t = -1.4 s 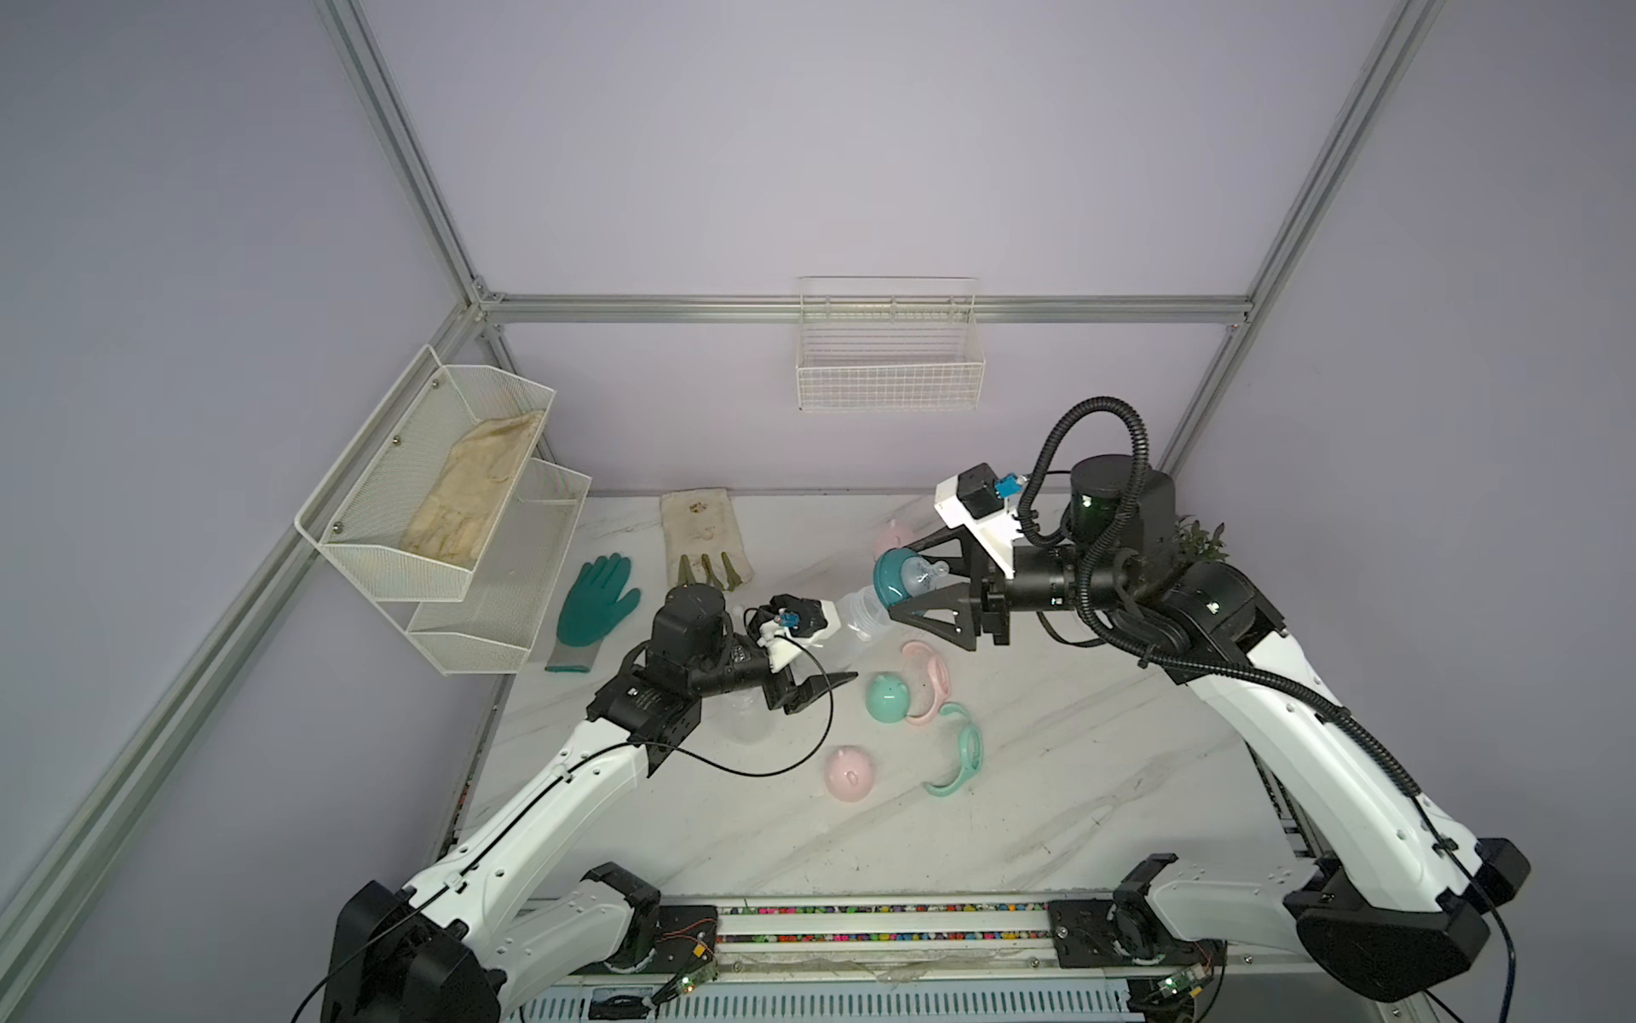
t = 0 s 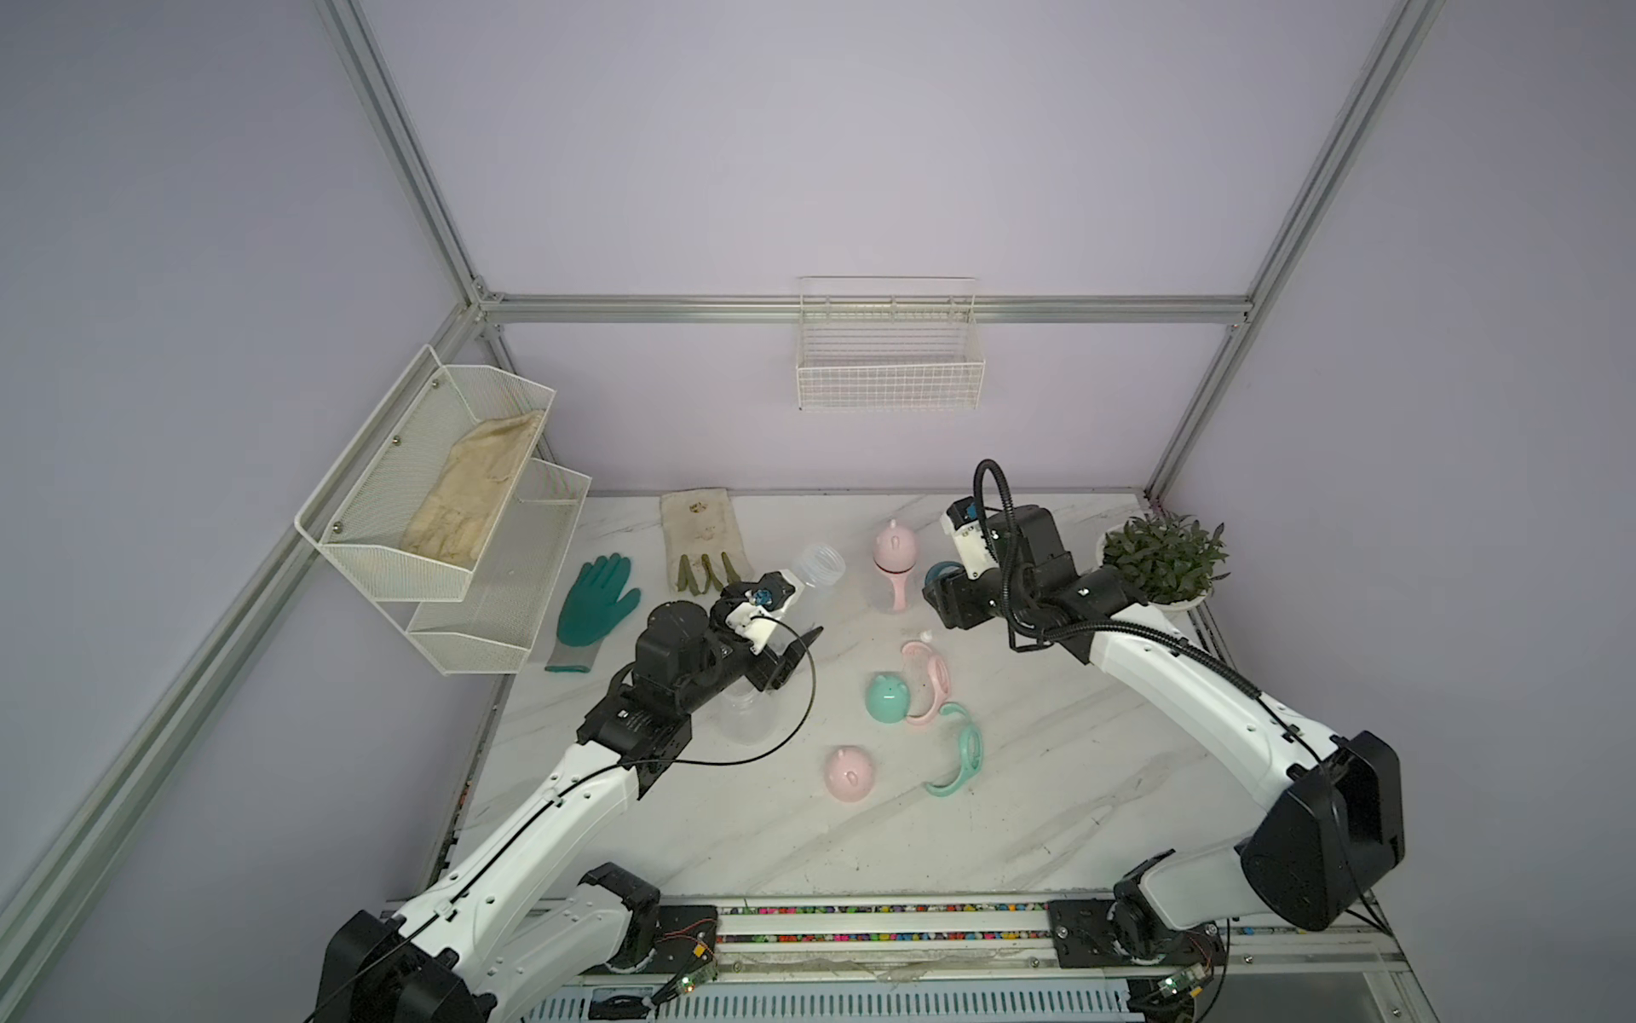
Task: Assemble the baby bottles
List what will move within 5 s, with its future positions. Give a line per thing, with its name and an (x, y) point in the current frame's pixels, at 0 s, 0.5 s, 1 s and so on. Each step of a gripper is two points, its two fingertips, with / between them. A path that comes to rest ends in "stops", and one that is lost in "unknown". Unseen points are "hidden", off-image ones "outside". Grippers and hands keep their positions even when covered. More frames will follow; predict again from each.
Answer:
clear baby bottle: (805, 583) (798, 576) (795, 577) (795, 575) (795, 575) (795, 575) (797, 577) (800, 580) (804, 583) (826, 604) (846, 621)
teal nipple collar: (943, 586) (958, 596) (961, 611) hidden hidden hidden hidden hidden hidden (1002, 724) (1002, 724)
mint handle ring: (959, 749) (959, 749) (959, 749) (959, 749) (959, 749) (959, 749) (961, 746) (967, 737) (973, 728) (927, 622) (897, 568)
robot's left gripper: (778, 587)/(818, 628) (769, 584)/(811, 624) (766, 582)/(809, 621) (766, 580)/(809, 619) (767, 581)/(810, 620) (768, 581)/(811, 621) (766, 579)/(809, 619) (770, 577)/(813, 619) (774, 580)/(816, 622) (813, 620)/(845, 665) (821, 626)/(851, 673)
robot's right gripper: (927, 591)/(967, 574) (943, 584)/(982, 573) (957, 640)/(997, 635) (979, 694)/(1022, 696) (980, 695)/(1028, 699) (955, 756)/(987, 759) (949, 787)/(975, 799) (950, 779)/(971, 791) (972, 788)/(977, 791) (941, 669)/(948, 670) (927, 603)/(934, 603)

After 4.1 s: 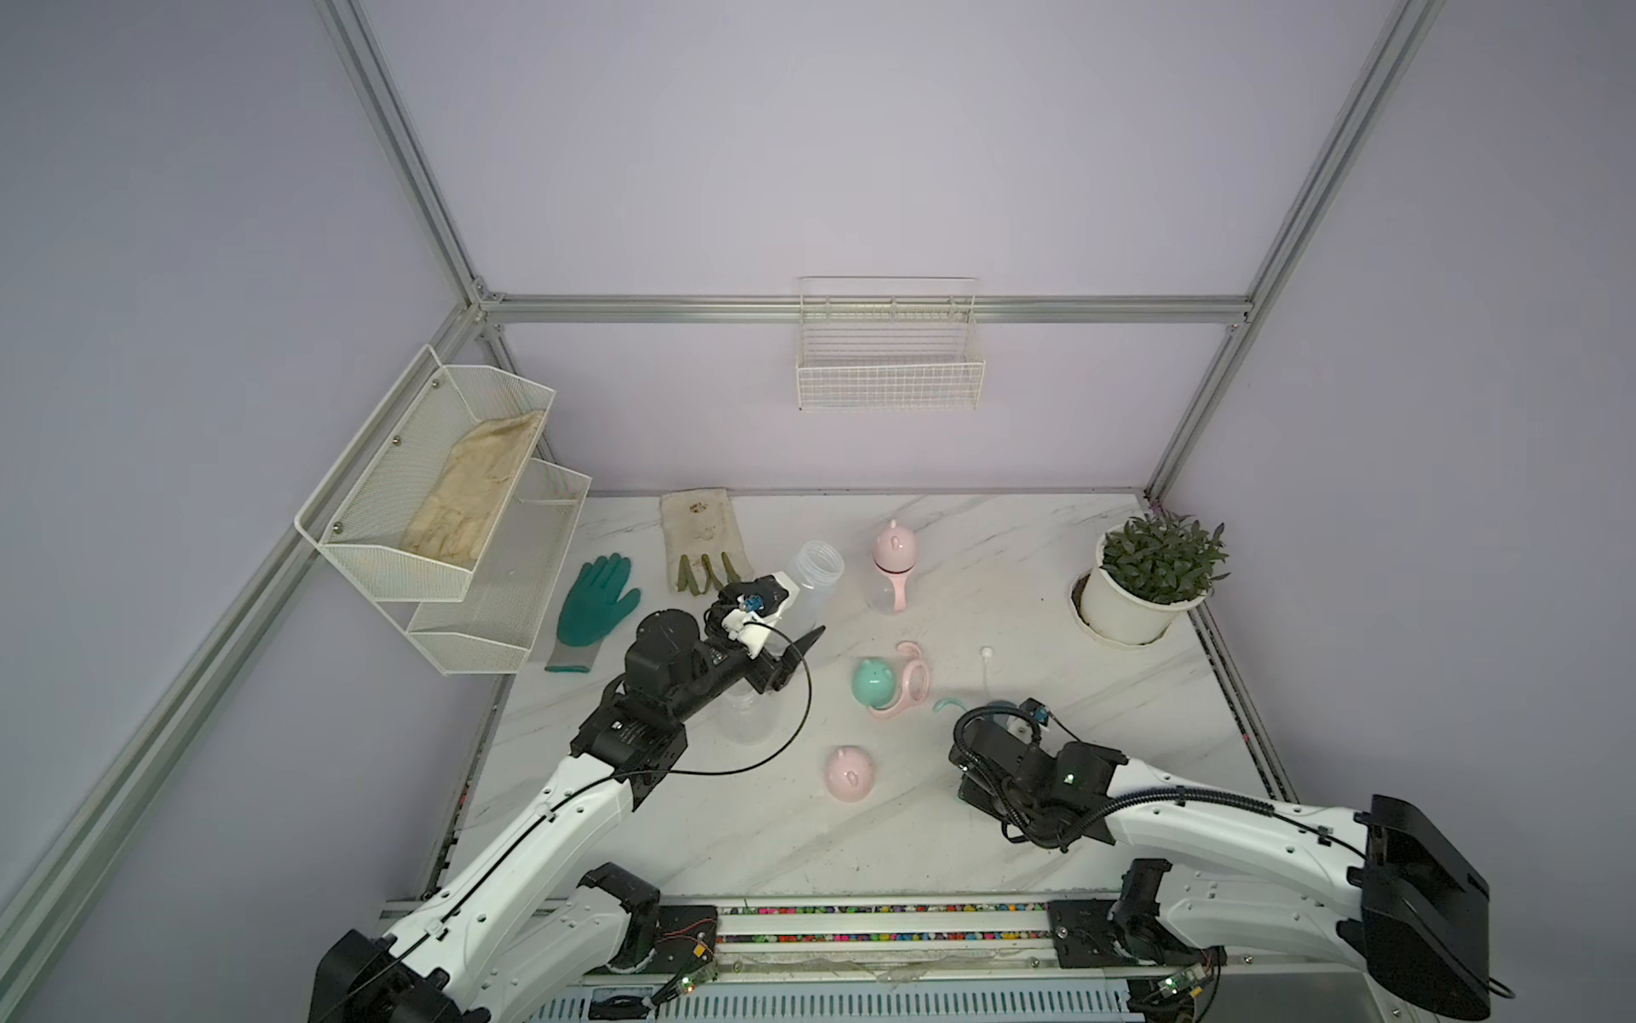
clear baby bottle: (805, 583) (831, 609) (847, 619) (852, 607) (854, 597) (857, 593) (861, 593) (853, 576) (840, 559) (830, 564) (825, 574)
mint handle ring: (974, 726) (915, 596) (894, 569) (878, 573) (874, 575) (875, 575) (878, 574) (871, 552) (853, 532) (840, 541) (835, 552)
robot's left gripper: (780, 585)/(820, 627) (810, 615)/(843, 659) (824, 621)/(855, 667) (833, 604)/(864, 649) (837, 601)/(868, 644) (839, 602)/(871, 643) (842, 601)/(874, 642) (842, 597)/(876, 636) (824, 541)/(866, 578) (804, 544)/(848, 583) (801, 565)/(843, 606)
robot's right gripper: (979, 781)/(984, 784) (945, 645)/(952, 645) (921, 602)/(928, 601) (902, 605)/(909, 603) (899, 607)/(905, 605) (907, 604)/(913, 602) (906, 603)/(912, 600) (888, 609)/(904, 602) (903, 627)/(957, 605) (972, 678)/(1032, 681) (978, 706)/(1039, 714)

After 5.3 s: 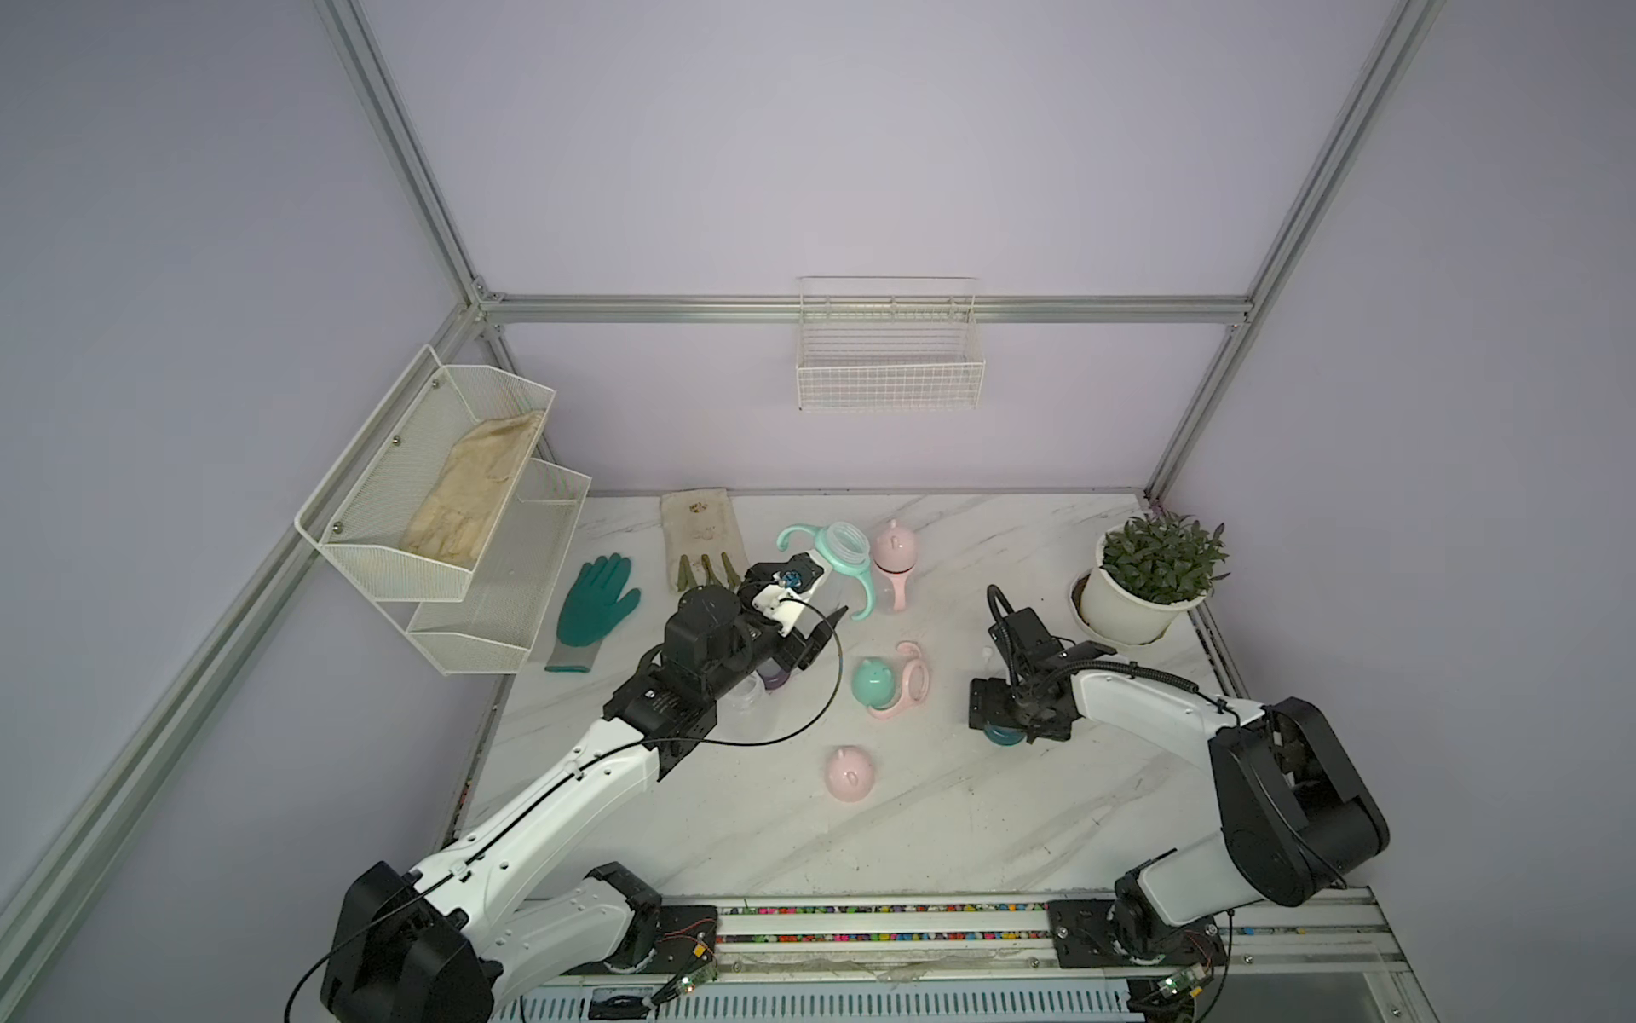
clear baby bottle: (823, 575) (823, 577) (823, 578) (824, 578) (826, 581) (831, 586) (836, 611) (849, 643) stops
teal nipple collar: (1002, 724) (1002, 724) (1002, 724) (1002, 724) (999, 724) (994, 706) (969, 568) (939, 532) (915, 541) (908, 545) (905, 558)
mint handle ring: (833, 552) (833, 556) (834, 558) (836, 558) (836, 563) (841, 565) (849, 593) (861, 632) (870, 639) stops
robot's left gripper: (801, 566)/(842, 607) (801, 566)/(842, 608) (801, 569)/(841, 611) (801, 572)/(841, 613) (801, 573)/(840, 616) (805, 577)/(843, 619) (812, 600)/(847, 643) (831, 634)/(859, 681) (844, 635)/(869, 682) stops
robot's right gripper: (976, 715)/(1035, 724) (978, 717)/(1034, 727) (979, 717)/(1032, 725) (974, 718)/(1026, 724) (977, 722)/(1021, 726) (972, 701)/(1018, 706) (951, 565)/(997, 565) (923, 514)/(967, 508) (887, 546)/(928, 537) stops

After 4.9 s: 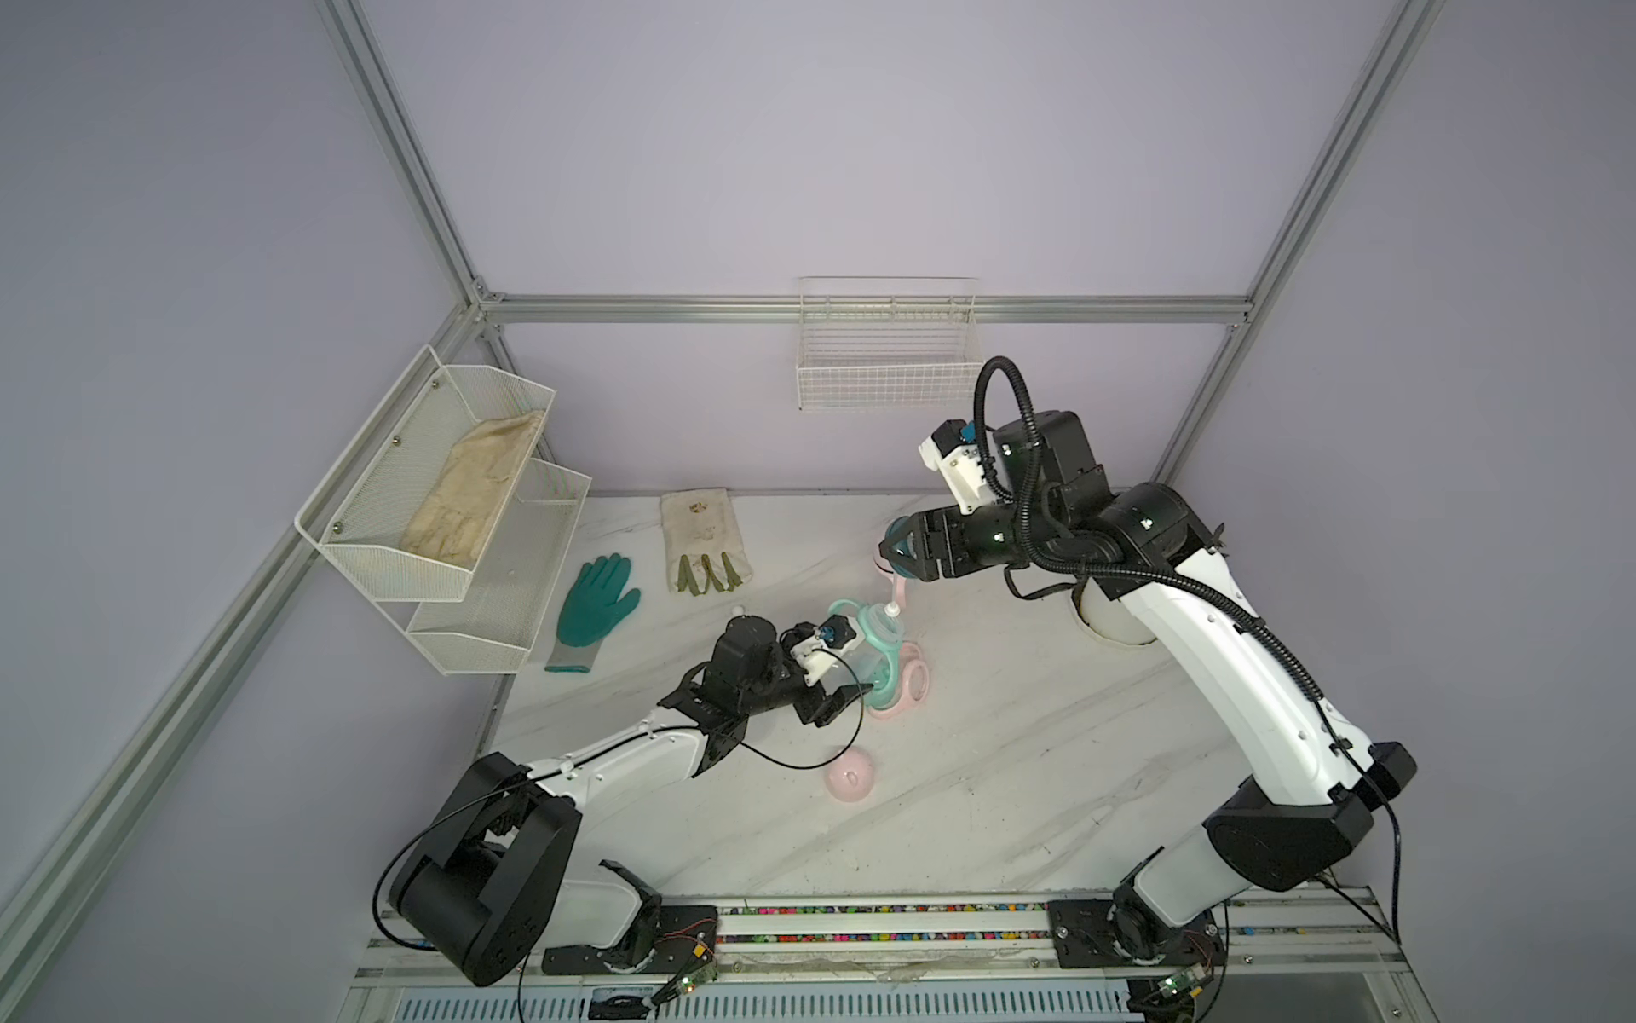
teal nipple collar: (907, 547) (897, 586) (889, 616) (890, 624) (892, 624) (910, 603) (929, 580) (911, 606) (901, 625) (894, 633) (885, 627)
robot's right gripper: (882, 550)/(921, 541) (874, 602)/(909, 592) (870, 619)/(901, 607) (871, 632)/(903, 619) (873, 627)/(906, 613) (879, 621)/(912, 603) (911, 589)/(945, 566) (893, 617)/(922, 597) (882, 636)/(909, 617) (876, 642)/(902, 624) (869, 644)/(895, 629)

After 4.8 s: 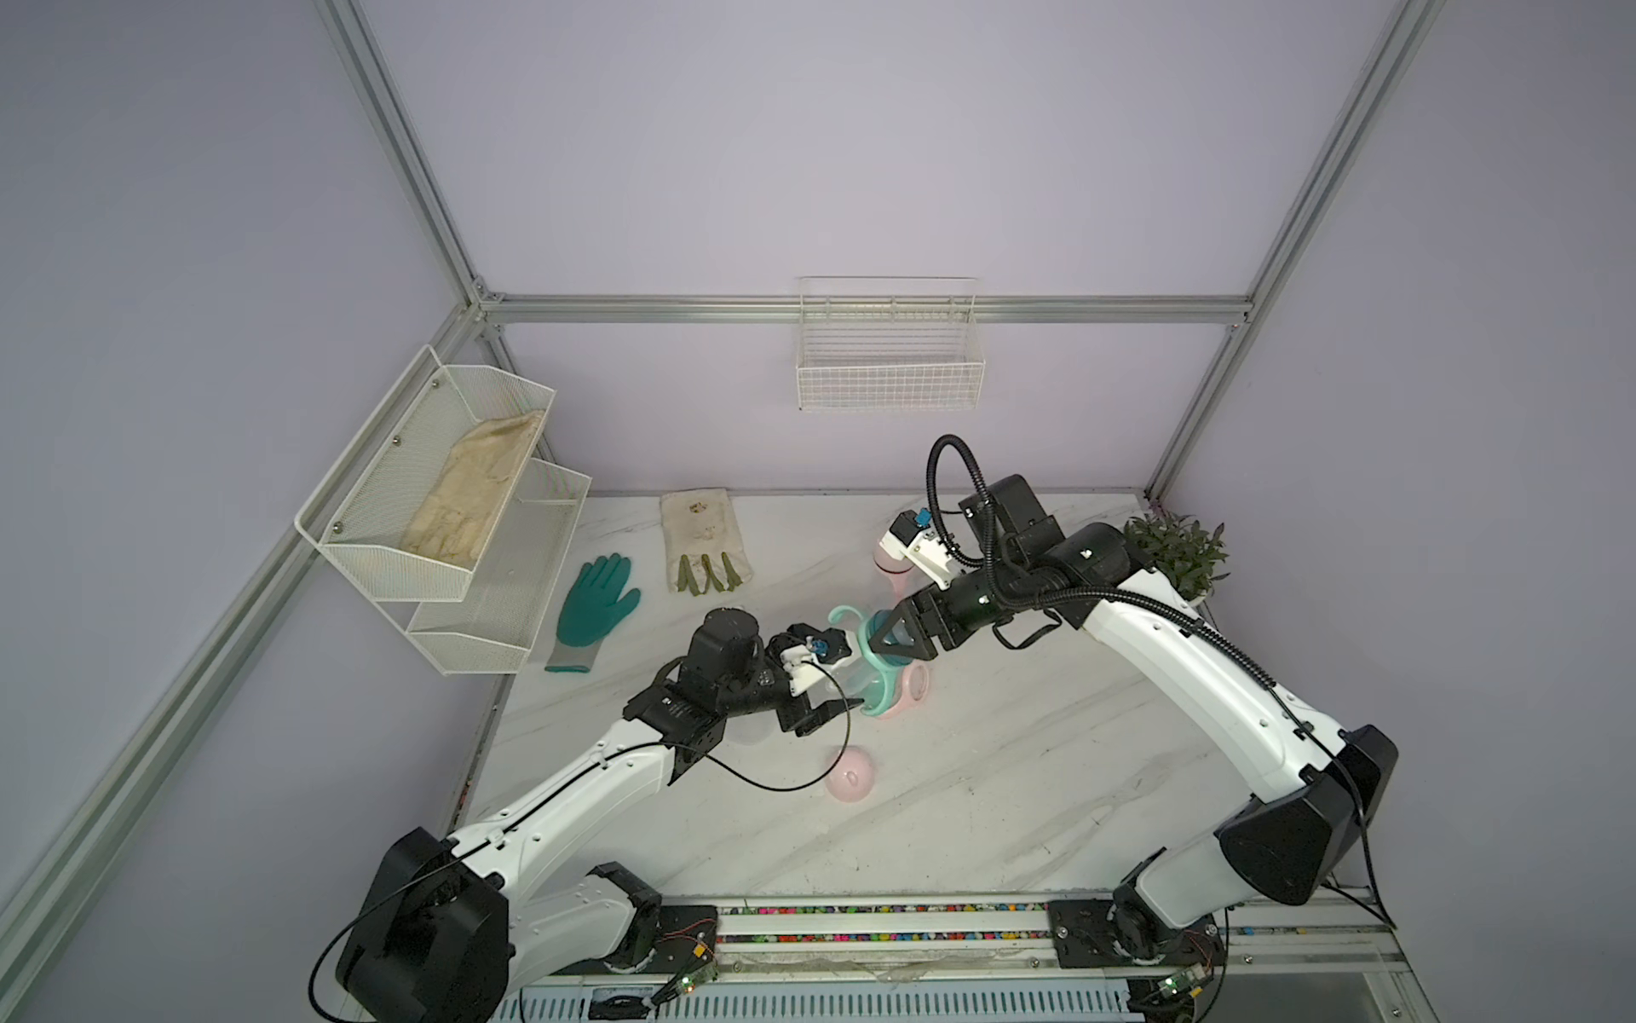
clear baby bottle: (856, 657) (836, 629) (810, 586) (832, 628) (853, 671) (860, 685) (858, 680) (856, 680) (854, 668) (828, 611) (821, 606)
teal nipple collar: (892, 637) (872, 606) (849, 555) (873, 603) (898, 651) (907, 665) (907, 657) (905, 657) (897, 644) (869, 586) (861, 578)
mint handle ring: (869, 652) (851, 616) (826, 570) (850, 617) (875, 664) (883, 680) (882, 675) (879, 675) (874, 660) (846, 596) (840, 591)
robot's left gripper: (842, 645)/(861, 699) (815, 613)/(842, 661) (780, 563)/(815, 601) (808, 604)/(840, 651) (865, 668)/(874, 728) (867, 664)/(876, 724) (864, 663)/(874, 722) (858, 666)/(870, 723) (851, 651)/(868, 706) (813, 592)/(847, 639) (785, 578)/(824, 619)
robot's right gripper: (872, 645)/(898, 629) (851, 609)/(880, 605) (830, 548)/(857, 561) (861, 567)/(907, 543) (889, 667)/(924, 629) (902, 692)/(932, 653) (902, 682)/(927, 652) (887, 680)/(917, 649) (881, 663)/(911, 637) (856, 602)/(889, 586) (842, 595)/(867, 585)

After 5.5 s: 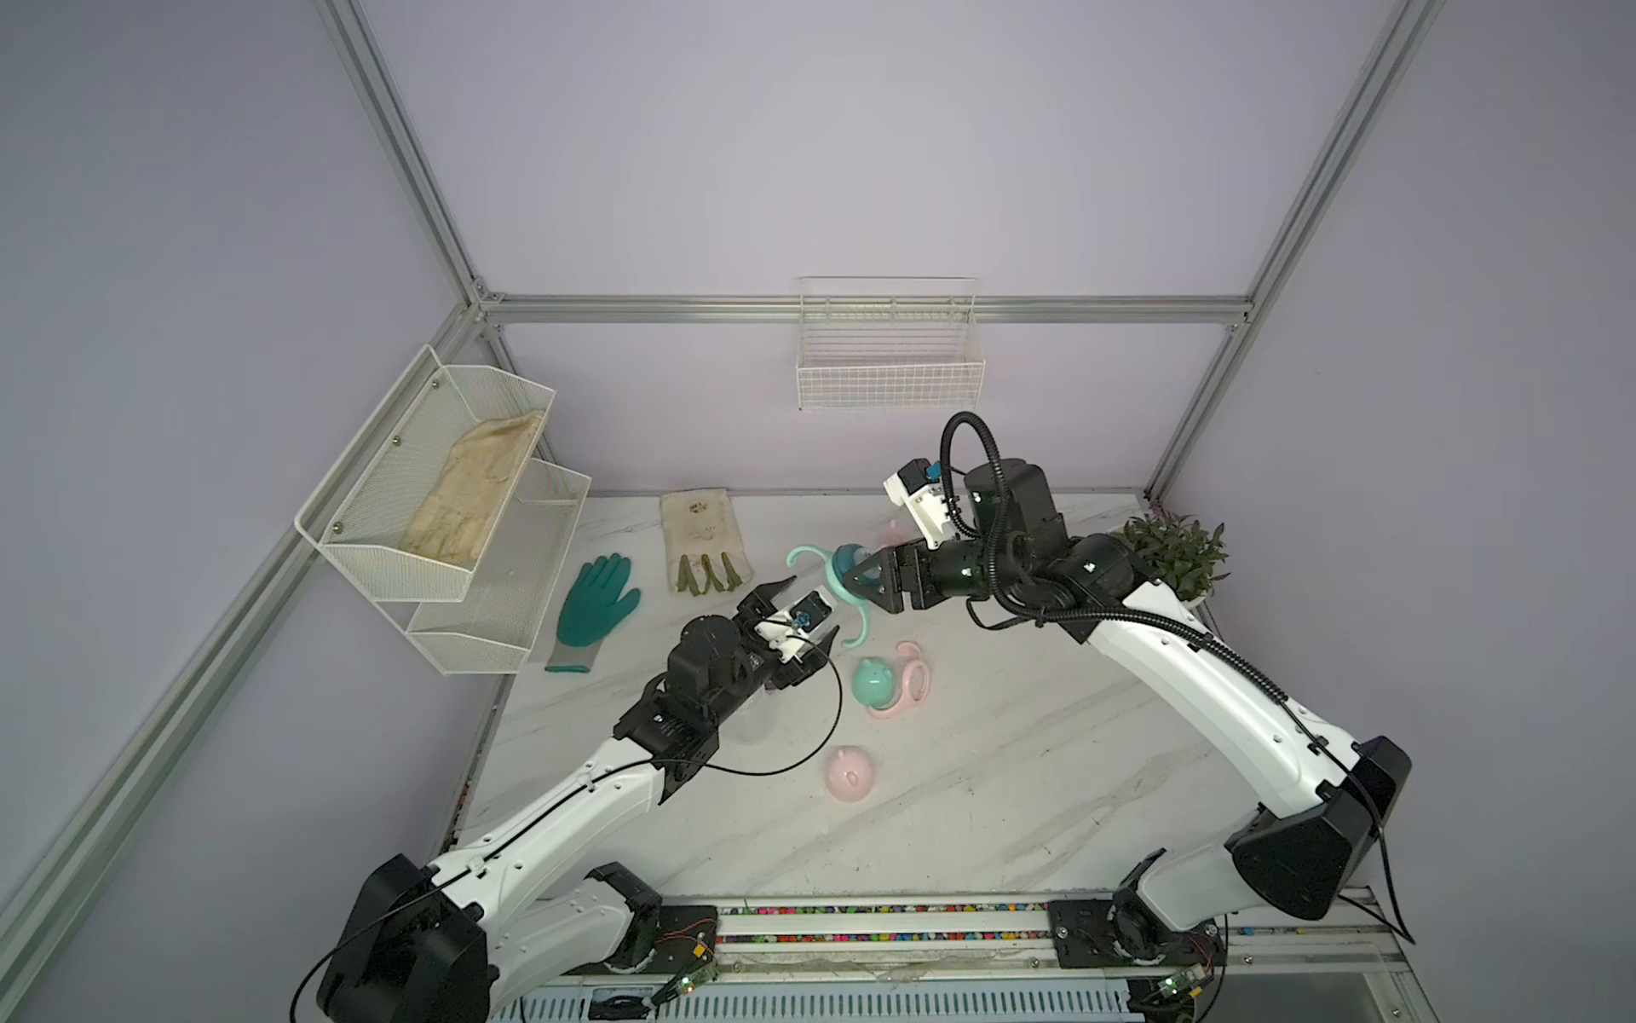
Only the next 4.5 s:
clear baby bottle: (813, 601) (821, 609) (826, 616) (851, 655) (864, 683) (862, 685) (867, 673) (838, 619) (845, 630) (851, 640)
teal nipple collar: (854, 570) (862, 578) (867, 588) (902, 621) (923, 652) (925, 655) (923, 637) (887, 575) (890, 590) (893, 605)
mint handle ring: (833, 586) (844, 593) (846, 604) (877, 642) (892, 675) (892, 680) (895, 665) (862, 598) (868, 612) (874, 626)
robot's left gripper: (798, 581)/(835, 626) (805, 587)/(839, 633) (809, 593)/(841, 640) (850, 629)/(871, 688) (883, 670)/(883, 733) (887, 676)/(883, 740) (887, 662)/(888, 722) (839, 594)/(870, 647) (785, 549)/(829, 588) (826, 592)/(859, 641)
robot's right gripper: (844, 581)/(878, 570) (840, 583)/(875, 574) (847, 598)/(878, 588) (889, 642)/(909, 610) (917, 685)/(920, 634) (919, 693)/(917, 639) (912, 673)/(915, 621) (870, 599)/(888, 569) (819, 532)/(850, 525) (881, 568)/(919, 524)

